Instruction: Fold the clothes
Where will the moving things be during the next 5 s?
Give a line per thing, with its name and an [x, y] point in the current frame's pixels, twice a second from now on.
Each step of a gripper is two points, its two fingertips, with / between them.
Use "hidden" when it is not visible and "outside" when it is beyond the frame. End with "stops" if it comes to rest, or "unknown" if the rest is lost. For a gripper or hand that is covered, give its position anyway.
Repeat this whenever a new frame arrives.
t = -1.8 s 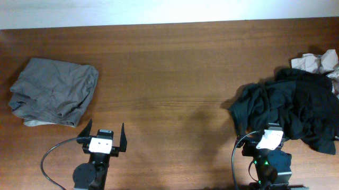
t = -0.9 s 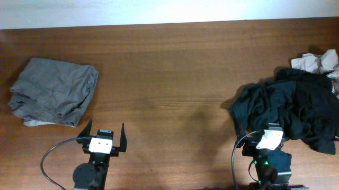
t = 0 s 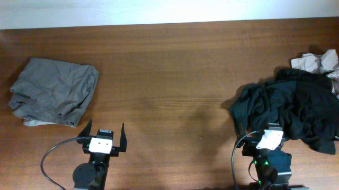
black T-shirt with white logo: [316, 111] [316, 111] [316, 111] [316, 111] [316, 111] [316, 111] [316, 111] [307, 97] [299, 83] [276, 70] [209, 67]
dark teal garment: [266, 111] [266, 111] [266, 111] [266, 111] [266, 111] [266, 111] [266, 111] [264, 111] [263, 110] [261, 110] [258, 109]
robot's left gripper: [89, 123]/[120, 126] [89, 123]/[120, 126] [87, 121]/[119, 123] [99, 119]/[130, 127] [98, 95]/[129, 104] [102, 80]/[131, 88] [100, 82]/[129, 90] stops
robot's right gripper: [241, 125]/[268, 126] [234, 124]/[260, 123] [237, 118]/[262, 118] [237, 95]/[261, 98] [281, 92]/[305, 111] [287, 107]/[306, 126] [282, 116]/[288, 122] [299, 88]/[299, 88] outside outside outside

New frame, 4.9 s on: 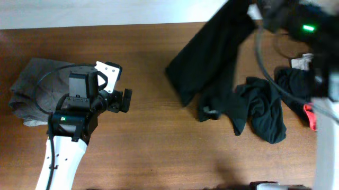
black T-shirt with white logo: [212, 63] [196, 80] [188, 89] [188, 89] [188, 89] [188, 89] [188, 89] [189, 89] [197, 85] [214, 80] [238, 75]
dark teal garment: [258, 109] [258, 109] [259, 109] [261, 109] [277, 117] stops
robot's left gripper: [99, 81]/[129, 89] [99, 81]/[129, 90] [99, 81]/[129, 89] [99, 81]/[129, 89] [99, 81]/[129, 89] [112, 77]/[140, 88] [114, 76]/[142, 87] [113, 76]/[141, 87] [113, 76]/[141, 87] [119, 77]/[146, 89] [121, 76]/[147, 89]
robot's right gripper: outside [197, 40]/[211, 44] [246, 88]/[257, 91] [263, 120]/[263, 121] [293, 125]/[293, 125] [246, 87]/[261, 94] [192, 96]/[207, 95] [196, 101]/[196, 101] [225, 46]/[225, 46] [226, 43]/[226, 43] [248, 11]/[249, 11]

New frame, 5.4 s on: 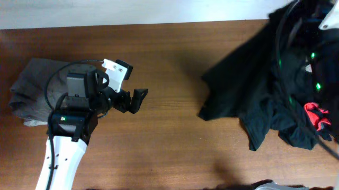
black T-shirt with white logo: [257, 71] [251, 86] [216, 91] [216, 91] [216, 91] [217, 88] [200, 89] [188, 84] [176, 80] [181, 82] [191, 85]
robot's left gripper: [121, 76]/[147, 89] [119, 76]/[146, 88] [119, 77]/[145, 89] [119, 78]/[145, 89] [119, 78]/[145, 89] [107, 75]/[136, 84] [104, 73]/[134, 83] [107, 75]/[137, 85] [120, 73]/[146, 88] [126, 71]/[149, 87] [147, 82]/[147, 82]
robot's right gripper: [316, 4]/[317, 4] [261, 26]/[263, 27] [201, 41]/[223, 42] [220, 87]/[241, 87] [210, 99]/[213, 99] [184, 55]/[184, 55] [155, 59]/[155, 59] [160, 62]/[160, 62] [154, 43]/[155, 43] [155, 46]/[155, 46] [157, 52]/[157, 52]

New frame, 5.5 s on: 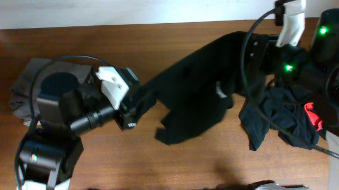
black T-shirt with white logo: [200, 89] [241, 91] [214, 89] [185, 89] [173, 91] [173, 94] [172, 95] [172, 94] [165, 84] stops
robot's left gripper: [150, 85]/[150, 85] [214, 111]/[214, 111] [174, 82]/[174, 82] [139, 85]/[139, 85] [110, 95]/[110, 95] [110, 100]/[110, 100] stops
robot's right gripper: [237, 40]/[237, 40] [275, 20]/[275, 20] [225, 10]/[225, 10] [176, 25]/[176, 25] [147, 39]/[155, 36] [175, 56]/[191, 53] [194, 62]/[208, 61] [179, 66]/[181, 66] [158, 30]/[158, 30] [174, 57]/[190, 48] [213, 80]/[227, 77]

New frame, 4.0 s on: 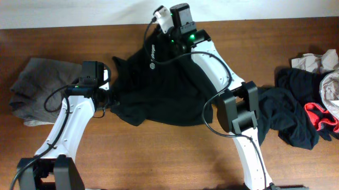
black T-shirt with white logo: [165, 84] [164, 84] [164, 84] [165, 82] [168, 78] [169, 78] stops
robot's right gripper: [158, 30]/[158, 30] [174, 57]/[190, 48] [213, 80]/[227, 77] [209, 87]/[211, 86] [230, 49]/[236, 48] [225, 52]/[235, 50] [213, 67]/[222, 67] [226, 43]/[227, 43] [217, 40]/[239, 40] [220, 78]/[233, 79] [217, 88]/[220, 89]

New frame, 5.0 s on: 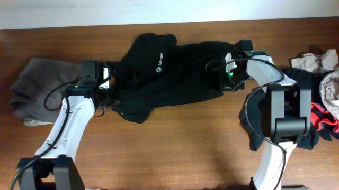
black T-shirt with white logo: [171, 76] [172, 85] [174, 93] [173, 95] [173, 96] [172, 96] [168, 96] [161, 98] [158, 98] [153, 98] [150, 99]
robot's left gripper: [109, 96]/[109, 96] [104, 98]/[104, 98] [104, 104]/[104, 104] [93, 91]/[101, 89] [113, 65]/[123, 66] [142, 72]/[142, 72] [124, 82]/[124, 82] [109, 87]/[109, 87] [109, 87]/[109, 87] [108, 85]/[108, 85] [105, 75]/[105, 75]
robot's right gripper: [217, 88]/[220, 89] [238, 99]/[239, 99] [239, 108]/[249, 109] [232, 88]/[249, 90] [221, 89]/[236, 91] [218, 87]/[233, 89] [219, 82]/[234, 85] [225, 74]/[241, 77] [224, 75]/[234, 78] [202, 69]/[203, 69] [159, 82]/[162, 80]

